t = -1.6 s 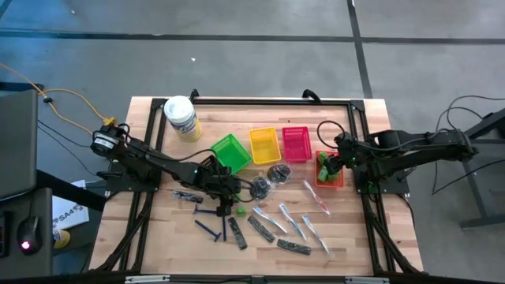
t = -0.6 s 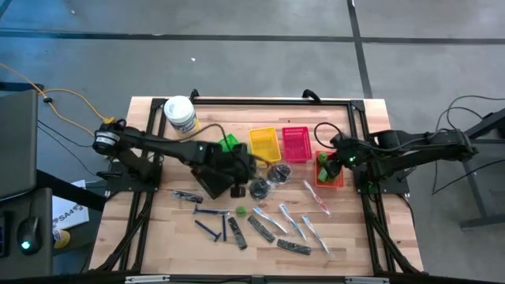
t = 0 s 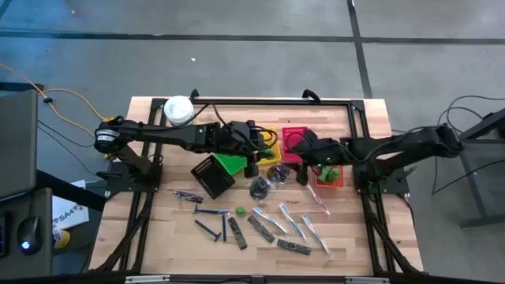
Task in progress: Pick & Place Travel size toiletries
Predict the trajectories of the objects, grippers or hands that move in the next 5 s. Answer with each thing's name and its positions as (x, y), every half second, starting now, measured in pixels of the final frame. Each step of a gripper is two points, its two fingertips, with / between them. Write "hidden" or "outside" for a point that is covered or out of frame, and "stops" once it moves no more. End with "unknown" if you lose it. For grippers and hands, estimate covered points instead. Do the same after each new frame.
small green bottle: (266, 154) (266, 155) (266, 157) (271, 158) (294, 160) (318, 162) (324, 166) (331, 170) (330, 173) stops
robot's left gripper: (271, 149)/(272, 154) (271, 151)/(271, 156) (270, 154)/(270, 160) (270, 152)/(270, 162) (262, 140)/(262, 157) (244, 132)/(247, 148) (244, 132)/(247, 148) (244, 132)/(247, 148) (243, 132)/(246, 148) (240, 134)/(242, 150) (231, 156)/(231, 171)
robot's right gripper: (282, 163)/(284, 153) (263, 164)/(265, 154) (259, 163)/(261, 156) (260, 161)/(261, 157) (265, 161)/(266, 158) (299, 159)/(302, 158) (321, 177)/(325, 177) (324, 181)/(328, 181) (324, 177)/(329, 177) (319, 175)/(331, 176) (308, 169)/(319, 166)

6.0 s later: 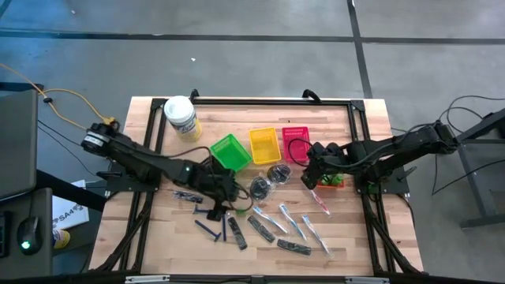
small green bottle: (241, 211) (241, 211) (241, 211) (242, 210) (244, 209) (259, 185) (268, 166) (271, 163) (271, 164) (285, 165) (309, 165)
robot's left gripper: (240, 196)/(236, 211) (245, 203)/(241, 217) (245, 203)/(242, 218) (247, 206)/(246, 217) (247, 210)/(246, 214) (261, 184)/(261, 188) (272, 162)/(272, 167) (274, 162)/(273, 167) (274, 164)/(273, 169) (267, 155)/(264, 170) (260, 148)/(258, 164)
robot's right gripper: (303, 171)/(311, 163) (303, 172)/(310, 163) (302, 172)/(309, 163) (300, 171)/(308, 162) (302, 172)/(309, 163) (306, 177)/(313, 167) (284, 168)/(290, 157) (266, 174)/(270, 162) (263, 169)/(265, 165) (271, 167)/(273, 163) (309, 164)/(312, 163)

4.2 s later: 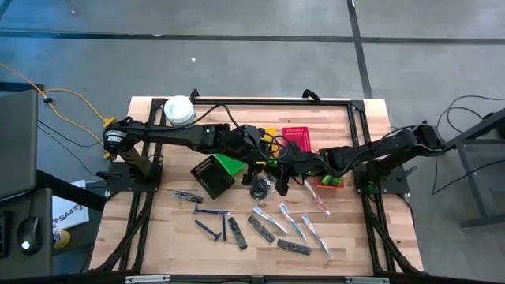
small green bottle: (271, 164) (295, 165) (318, 166) (325, 166) stops
robot's left gripper: (273, 161)/(272, 169) (262, 149)/(260, 164) (260, 148)/(259, 163) (260, 148)/(259, 163) (257, 149)/(255, 164) (242, 138)/(243, 153) (234, 132)/(235, 147) stops
robot's right gripper: (264, 168)/(266, 165) (284, 162)/(287, 160) (320, 168)/(324, 168) (325, 170)/(330, 170) (323, 170)/(334, 169) (316, 179)/(325, 178) (314, 206)/(323, 204) (320, 213)/(329, 210) (322, 210)/(332, 208) (318, 215)/(325, 213) (315, 216)/(316, 215)

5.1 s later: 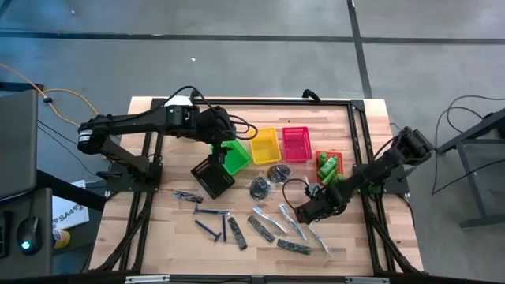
wrapped red toothbrush: (316, 195) (301, 179) (297, 154) (300, 150) stops
robot's left gripper: (232, 133)/(232, 148) (220, 121)/(222, 137) (217, 121)/(219, 136) stops
robot's right gripper: (312, 215)/(313, 215) (292, 197)/(293, 197) (290, 164)/(291, 164) (299, 165)/(300, 165) (298, 160)/(301, 159) (293, 154)/(299, 154) (301, 190)/(307, 189) (315, 220)/(323, 216) (309, 230)/(318, 226) (310, 236)/(319, 232) (311, 237)/(317, 234)

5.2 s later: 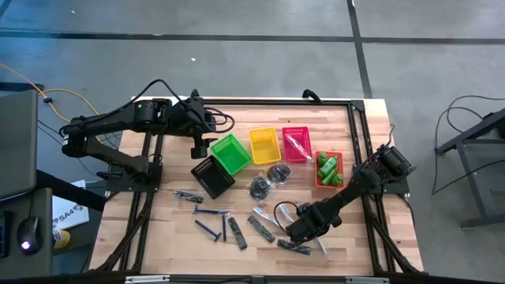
wrapped pale blue toothbrush: (317, 235) (306, 211) (295, 188) (286, 167) (290, 158) (293, 148) stops
robot's left gripper: (216, 122)/(217, 138) (212, 121)/(213, 137) (204, 117)/(207, 133) (198, 124)/(201, 139) stops
robot's right gripper: (313, 236)/(315, 234) (308, 230)/(309, 229) (290, 195)/(290, 195) (280, 159)/(280, 159) (289, 137)/(290, 137) (292, 140)/(294, 139) (295, 144)/(302, 142) (293, 146)/(299, 144) (291, 144)/(300, 141) (293, 148)/(300, 146) (296, 151)/(296, 151)

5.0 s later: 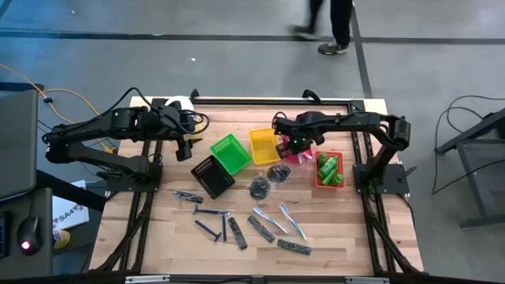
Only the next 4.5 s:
wrapped blue toothbrush: (293, 222) (293, 222) (293, 222) (293, 222) (293, 222) (293, 222) (293, 222) (293, 222) (294, 215) (296, 182)
robot's right gripper: (296, 151)/(296, 151) (297, 155)/(298, 155) (297, 151)/(302, 150) (295, 161)/(303, 159) (297, 204)/(304, 200) (292, 224)/(299, 220) (288, 226)/(295, 223) (290, 225)/(295, 223) (288, 222)/(289, 221) (290, 182)/(291, 182)

